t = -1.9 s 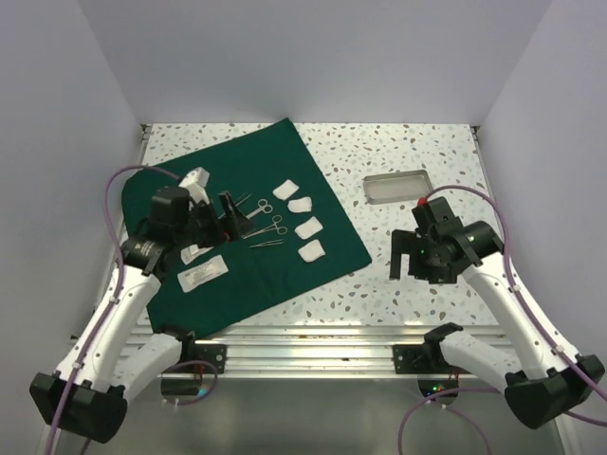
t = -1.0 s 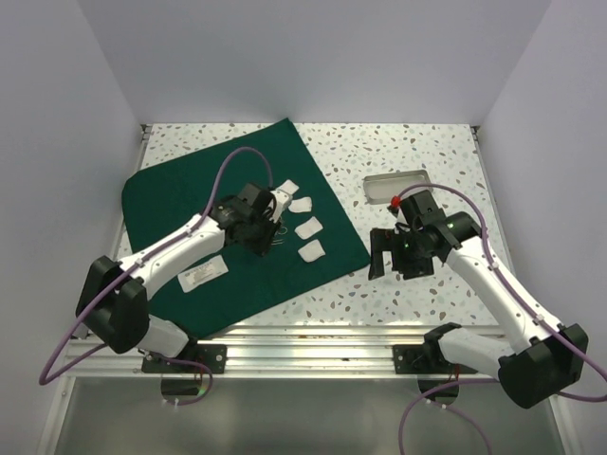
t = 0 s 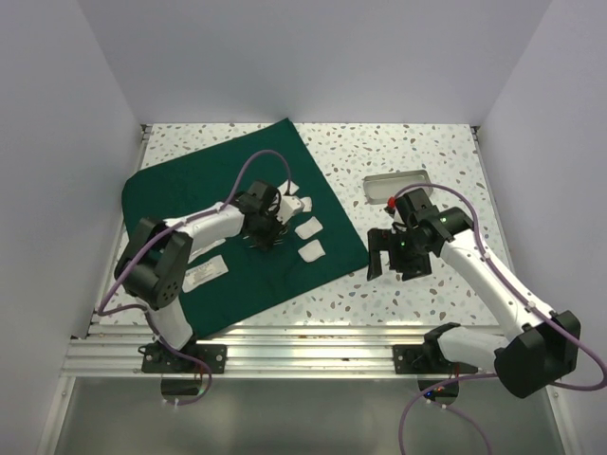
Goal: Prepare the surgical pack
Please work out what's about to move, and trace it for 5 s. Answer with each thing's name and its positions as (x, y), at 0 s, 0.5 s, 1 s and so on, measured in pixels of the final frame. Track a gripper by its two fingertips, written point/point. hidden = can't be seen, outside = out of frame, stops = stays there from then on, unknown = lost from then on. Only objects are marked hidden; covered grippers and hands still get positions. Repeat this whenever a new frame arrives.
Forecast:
short steel tweezers: (267, 244) (267, 243) (288, 224) (307, 239) (314, 238) (315, 236) (367, 184) (386, 178) (392, 184) (393, 186) hidden
left gripper: (265, 250)/(268, 243) (265, 245)/(267, 242) (285, 226)/(288, 224) (306, 239)/(308, 237) (314, 237)/(316, 234) (309, 233)/(320, 228) (271, 219)/(284, 213) (260, 223)/(274, 218) (258, 225)/(271, 220) (255, 228)/(265, 223) (254, 230)/(265, 225)
right gripper: (369, 280)/(396, 276) (368, 280)/(396, 276) (348, 252)/(372, 258) (324, 218)/(340, 230) (319, 221)/(335, 230) (320, 222)/(324, 225) (370, 180)/(373, 183) (391, 174)/(394, 177) (394, 176)/(404, 188) (368, 175)/(385, 186) (357, 210)/(375, 217)

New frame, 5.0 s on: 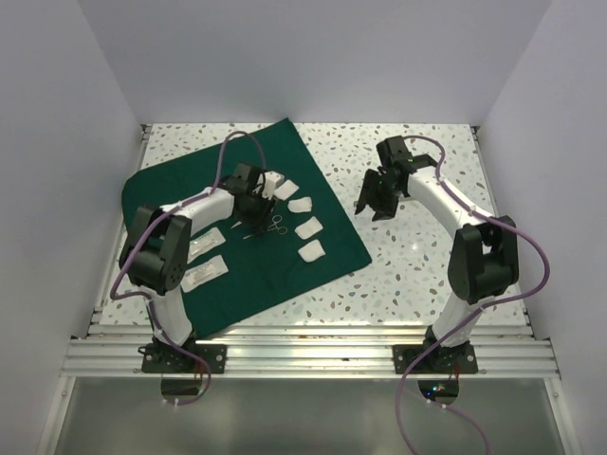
long steel tweezers: hidden hidden hidden hidden (235, 206) (235, 206) (236, 204) (248, 196) (270, 205) (284, 210) (327, 200)
left gripper: (254, 230)/(265, 226) (253, 231)/(263, 227) (252, 232)/(262, 228) (248, 228)/(258, 225) (231, 201)/(242, 198) (229, 206)/(239, 202) (233, 206)/(237, 203) (244, 198)/(248, 195) (268, 208)/(271, 205) (282, 212)/(285, 209) (267, 212)/(278, 208)
right gripper: (356, 213)/(374, 220) (350, 214)/(368, 221) (345, 215)/(362, 222) (340, 216)/(357, 223) (338, 216)/(355, 222) (337, 219)/(354, 224) (334, 217)/(352, 222) (316, 200)/(336, 208) (283, 199)/(298, 210) (285, 201)/(291, 204) (328, 193)/(332, 196)

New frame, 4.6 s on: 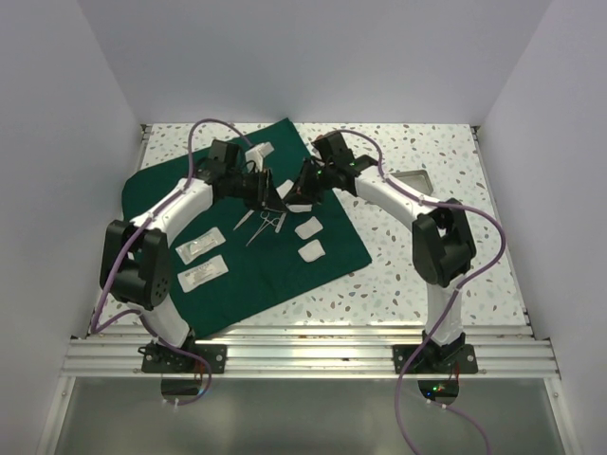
long steel tweezers: (285, 210) (338, 197) (385, 187) (387, 193) stops
left gripper: (280, 213)/(289, 209) (264, 211)/(274, 208) (249, 210)/(260, 208) (244, 215)/(256, 212) (243, 218)/(252, 214) (244, 215)/(249, 212) (245, 215)/(251, 213) (243, 225)/(252, 223) (242, 223)/(249, 220) (241, 225)/(250, 222) (247, 232)/(257, 229)
right gripper: (285, 201)/(289, 204) (340, 190)/(344, 193) (388, 180)/(393, 184) (389, 172)/(404, 185) (367, 176)/(383, 186) (346, 185)/(362, 194) (312, 194)/(328, 204) (307, 190)/(324, 200) (302, 188)/(318, 197) (291, 198)/(306, 206) (293, 200)/(309, 208)

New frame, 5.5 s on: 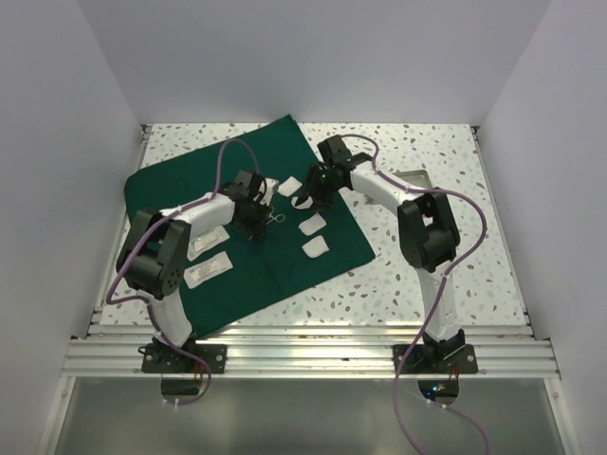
right gripper: (295, 203)/(312, 210) (295, 203)/(313, 210) (297, 203)/(314, 210) (293, 204)/(309, 212) (283, 207)/(299, 216) (282, 210)/(297, 219) (283, 210)/(299, 220) (284, 209)/(299, 219) (283, 208)/(297, 218) (277, 208)/(290, 218) (271, 209)/(281, 216)

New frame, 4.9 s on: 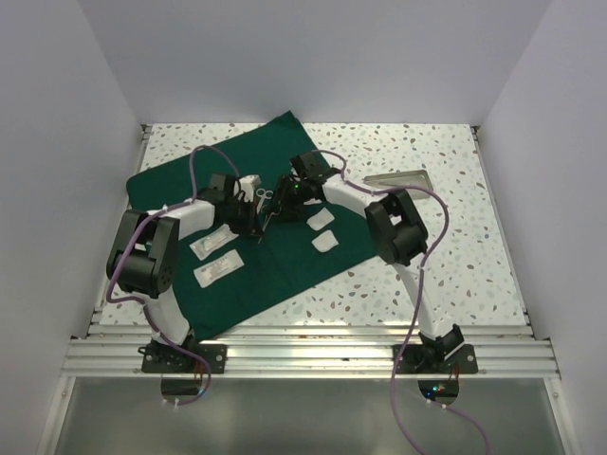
ring-handled steel forceps: (269, 221) (269, 218) (334, 173) (384, 169) (390, 180) (391, 186) stops
left gripper: (259, 236)/(263, 234) (253, 239)/(265, 237) (240, 215)/(253, 213) (240, 214)/(252, 211) (241, 210)/(253, 208) (246, 214)/(260, 211) (249, 217)/(260, 214) (252, 216)/(261, 214) (252, 215)/(257, 213) (254, 217)/(259, 215) (252, 221)/(260, 219)
right gripper: (271, 209)/(283, 217) (271, 209)/(275, 212) (340, 166)/(343, 169) (391, 164)/(394, 168) (398, 171)/(401, 175) (398, 172)/(409, 191) (366, 170)/(381, 183) (328, 174)/(343, 184) (287, 189)/(300, 199) (265, 190)/(278, 199) (266, 190)/(277, 200)

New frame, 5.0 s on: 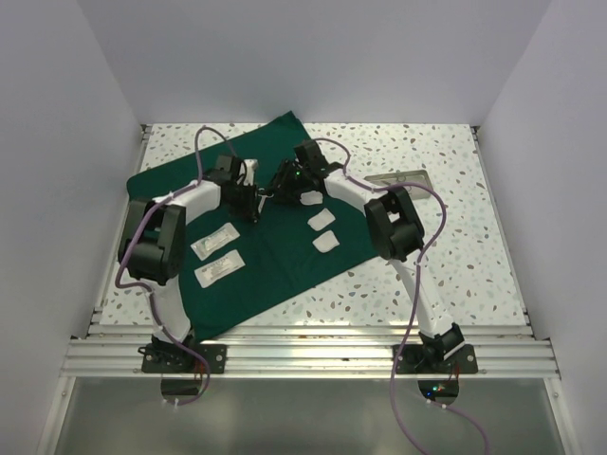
right gripper: (267, 191)/(277, 200) (273, 193)/(285, 203) (269, 190)/(282, 199) (267, 186)/(279, 196) (278, 181)/(291, 190) (291, 174)/(304, 183) (300, 174)/(315, 183) (301, 174)/(316, 183) (290, 178)/(305, 187) (276, 184)/(290, 193) (266, 187)/(278, 196)

